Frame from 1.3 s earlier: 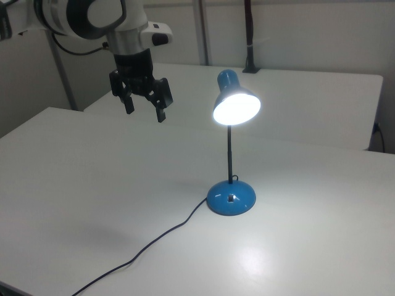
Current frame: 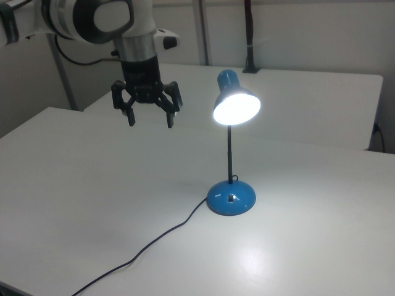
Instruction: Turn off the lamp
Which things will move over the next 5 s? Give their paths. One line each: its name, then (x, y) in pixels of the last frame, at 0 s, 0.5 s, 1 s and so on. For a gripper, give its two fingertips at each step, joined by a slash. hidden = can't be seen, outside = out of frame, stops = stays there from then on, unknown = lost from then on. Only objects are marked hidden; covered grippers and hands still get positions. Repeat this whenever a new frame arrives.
gripper: (170, 126)/(135, 124) (205, 161)/(170, 162) (219, 186)/(213, 186) (233, 197)/(233, 197) (239, 200)/(238, 200) (233, 198)/(232, 198) (234, 199)/(234, 198) (231, 207)/(231, 207) (216, 221)/(216, 221) (194, 201)/(176, 196) (175, 157)/(142, 148)

